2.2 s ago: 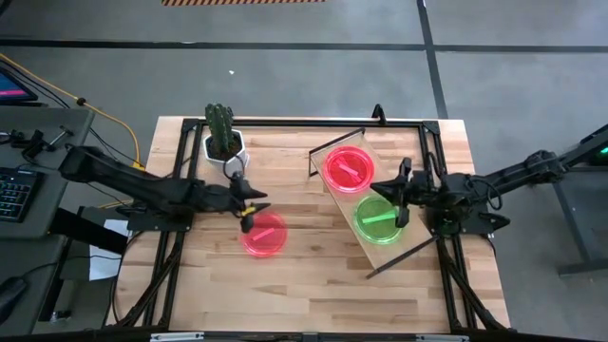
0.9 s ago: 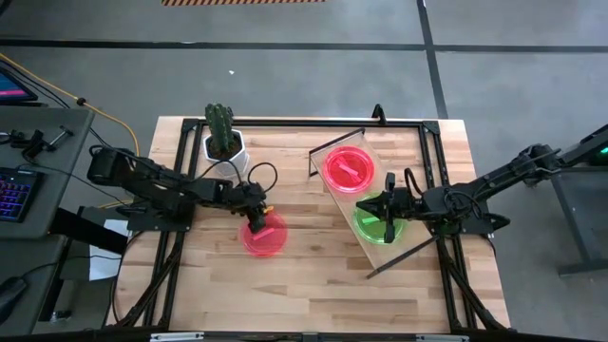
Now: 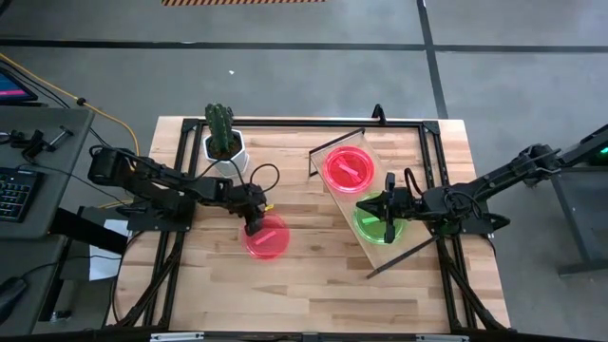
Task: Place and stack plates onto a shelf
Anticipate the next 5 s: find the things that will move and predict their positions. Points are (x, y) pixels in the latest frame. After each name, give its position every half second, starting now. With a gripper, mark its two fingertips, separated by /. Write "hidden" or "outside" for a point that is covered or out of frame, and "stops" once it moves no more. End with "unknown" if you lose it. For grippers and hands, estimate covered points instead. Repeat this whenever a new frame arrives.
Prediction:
translucent pink plate: (265, 237) (271, 237) (294, 212) (338, 166) (350, 164) (349, 167) stops
robot's left gripper: (263, 216)/(263, 216) (266, 217)/(266, 217) (282, 187)/(282, 187) (323, 138)/(323, 138) (340, 142)/(340, 142) (335, 142)/(336, 142) (333, 137)/(336, 143) (310, 169)/(310, 176) (260, 198)/(260, 198) (245, 204)/(245, 204) (243, 206)/(243, 206)
robot's right gripper: (356, 204)/(356, 204) (356, 204)/(356, 204) (357, 202)/(357, 202) (358, 200)/(358, 200) (358, 202)/(358, 202) (358, 202)/(358, 202) (358, 202)/(358, 202) (358, 202)/(358, 202) (358, 201)/(358, 201) (358, 200)/(358, 200) (368, 201)/(368, 201)

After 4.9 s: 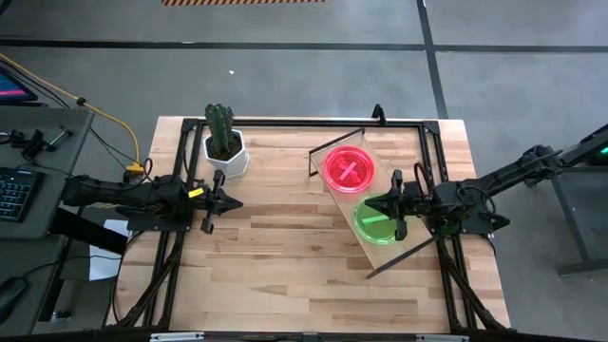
robot's right gripper: (365, 202)/(365, 202) (381, 192)/(381, 192) (396, 186)/(396, 186) (391, 190)/(391, 190) (387, 191)/(387, 191) (384, 195)/(384, 195) stops

